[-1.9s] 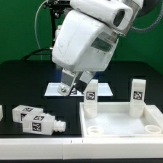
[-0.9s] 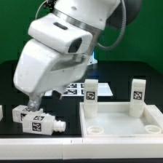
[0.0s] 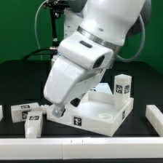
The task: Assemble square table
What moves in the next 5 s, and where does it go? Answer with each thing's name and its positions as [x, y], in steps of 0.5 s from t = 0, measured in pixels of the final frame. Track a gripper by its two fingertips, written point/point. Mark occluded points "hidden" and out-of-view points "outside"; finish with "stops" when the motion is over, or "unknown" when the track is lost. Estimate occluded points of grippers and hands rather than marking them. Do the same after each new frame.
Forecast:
white square tabletop with two attached legs: [94, 111] [94, 111] [95, 111] [98, 111] [109, 112] [113, 113] [116, 115] [119, 118] [121, 120] stops
gripper: [58, 114]/[72, 105] [68, 120]/[81, 110] [72, 126]/[83, 118] [81, 122]/[82, 121] [101, 123]/[102, 122] [110, 123]/[110, 122] [118, 126]/[118, 125] [117, 128]/[116, 126] [124, 133]/[124, 132] [128, 133]/[127, 132] [109, 110]/[111, 103]

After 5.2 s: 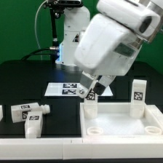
white threaded table leg: [33, 126] [33, 126] [33, 126] [33, 126] [33, 126] [33, 126] [33, 117] [33, 102] [32, 88] [34, 81] [42, 75]
gripper: [85, 96]/[97, 93] [73, 94]/[97, 97] [15, 98]/[51, 102] [17, 98]/[51, 106] [15, 112]/[47, 115] [13, 118]/[46, 118] [15, 125]/[46, 126] [24, 125]/[38, 125] [24, 92]/[38, 90] [25, 87]/[37, 83] [35, 70]/[43, 65]

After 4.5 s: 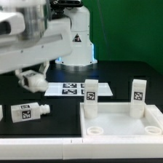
white threaded table leg: [34, 81] [42, 75] [44, 76] [41, 82] [36, 87] [34, 92] [33, 94] stops
gripper: [25, 87]/[37, 83] [35, 70]/[43, 65] [47, 81]/[50, 76] [39, 83]/[39, 79] [38, 89]/[33, 86] [39, 94]/[32, 91] [37, 95]/[29, 92] [40, 93]/[23, 86] [37, 84]/[31, 73] [34, 85]/[39, 75] [26, 82]/[42, 75]

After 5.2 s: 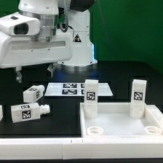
white threaded table leg: [33, 94] [33, 94] [33, 94] [33, 94] [33, 94] [33, 94] [33, 94] [33, 94] [33, 94] [33, 91] [30, 78]
gripper: [23, 81]/[45, 77] [26, 81]/[52, 80] [23, 85]/[46, 87] [21, 86]/[44, 87] [24, 88]/[47, 86] [15, 89]/[38, 88] [17, 86]/[37, 89] [18, 87]/[39, 90] [23, 91]/[42, 95] [28, 93]/[37, 94] [23, 76]/[32, 77]

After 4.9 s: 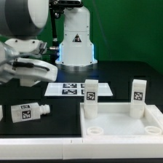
white threaded table leg: [31, 78] [28, 80] [41, 74] [64, 69] [110, 64] [128, 77] [134, 86] [140, 93] [147, 99] [154, 105] [155, 106]
gripper: [27, 76]/[36, 77] [21, 81]/[31, 81] [45, 63]/[58, 63] [53, 65]/[66, 65] [101, 57]/[116, 56] [111, 66]/[127, 66] [127, 76]/[142, 76] [140, 86]/[155, 85] [141, 89]/[156, 89] [146, 98]/[160, 97] [148, 99]/[162, 98]

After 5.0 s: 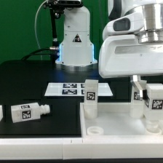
white threaded table leg: [155, 106] [159, 108] [157, 108] [156, 108] [155, 109] [156, 106] [156, 106] [155, 112] [155, 115] stops
gripper: [148, 99]/[162, 98] [153, 100]/outside [150, 99]/outside [150, 100]/outside [147, 101]/[162, 100] [148, 101]/[162, 100] [148, 97]/[162, 96] [147, 104]/[162, 103] [148, 107]/[162, 107] [141, 108]/outside [137, 107]/outside

